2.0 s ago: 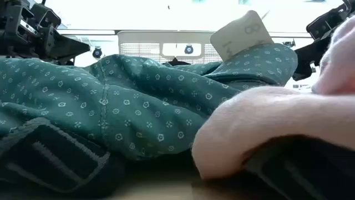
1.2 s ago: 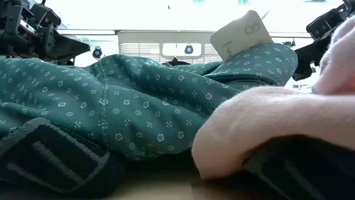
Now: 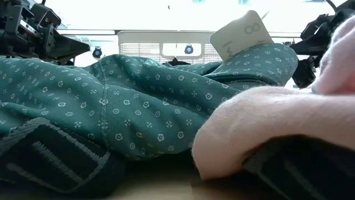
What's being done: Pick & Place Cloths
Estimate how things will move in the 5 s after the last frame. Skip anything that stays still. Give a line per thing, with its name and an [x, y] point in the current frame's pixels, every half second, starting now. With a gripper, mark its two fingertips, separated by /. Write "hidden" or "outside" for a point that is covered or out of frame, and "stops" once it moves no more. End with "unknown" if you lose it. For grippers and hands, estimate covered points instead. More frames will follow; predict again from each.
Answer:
robot's right gripper: [284, 53]/[274, 70] [276, 48]/[271, 65] [285, 51]/[286, 65] [329, 83]/[319, 88] outside/[335, 107] [345, 95]/[321, 99] [323, 95]/[298, 95] [333, 118]/[309, 116] [346, 142]/[323, 136] [340, 134]/[339, 133] [328, 71]/[327, 72]

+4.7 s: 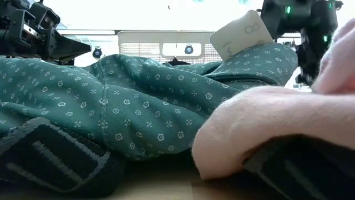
plain black cloth: hidden hidden hidden [247, 25] [187, 19] [186, 54] hidden hidden hidden hidden hidden
robot's right gripper: [335, 112]/[333, 112] [313, 46]/[313, 46] [282, 13]/[282, 14] outside outside [185, 38]/[186, 38] [181, 67]/[181, 67] [189, 75]/[190, 75] [190, 73]/[192, 75] [203, 46]/[207, 52] [251, 25]/[257, 34]

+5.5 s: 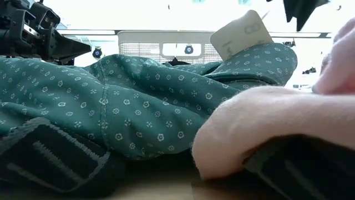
black garment with waistband: hidden hidden hidden hidden hidden hidden [306, 56] [295, 40] [284, 27] [257, 20] [228, 13]
robot's left gripper: [89, 53]/[89, 53] [89, 53]/[89, 53] [89, 53]/[89, 53] [89, 53]/[89, 53] [89, 53]/[89, 53] [89, 53]/[89, 53] [89, 53]/[89, 53] [89, 53]/[89, 53] [89, 52]/[89, 52] [90, 44]/[90, 44] [94, 21]/[94, 20]
robot's right gripper: [294, 25]/[303, 33] outside outside outside outside outside [302, 28]/[303, 29] outside/[276, 0] outside outside outside

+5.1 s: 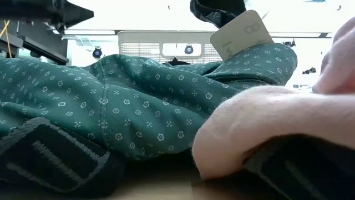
black garment with waistband: [221, 11] [190, 13] [169, 14] [166, 13] [163, 14] [148, 15] [122, 17] [101, 32] [95, 57] hidden hidden
robot's left gripper: [95, 14]/[95, 12] outside outside outside outside outside outside [109, 16]/[109, 16] [103, 57]/[104, 57] [91, 75]/[92, 75] [95, 87]/[95, 87]

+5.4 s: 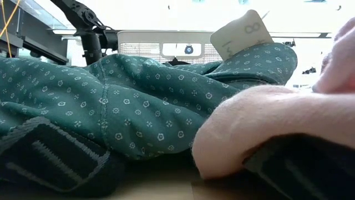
robot's left gripper: [101, 92]/[102, 92] [100, 85]/[105, 86] [99, 75]/[107, 75] [104, 52]/[108, 49] [108, 42]/[110, 36] [109, 42]/[110, 36] [108, 42]/[110, 36] [106, 46]/[106, 38] [99, 32]/[95, 22] stops
robot's right gripper: outside outside outside outside/[229, 8] [281, 5]/[285, 21] outside outside outside outside [330, 60]/[330, 60] [298, 67]/[298, 67]

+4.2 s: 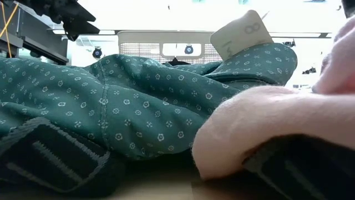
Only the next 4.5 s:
robot's right gripper: outside [312, 61]/[312, 61] [286, 71]/[286, 71] [273, 83]/[273, 83] [266, 107]/[267, 107] [264, 111]/[271, 110] [264, 96]/[274, 96] [270, 74]/[280, 77] [292, 49]/[303, 59] [323, 58]/[339, 72]

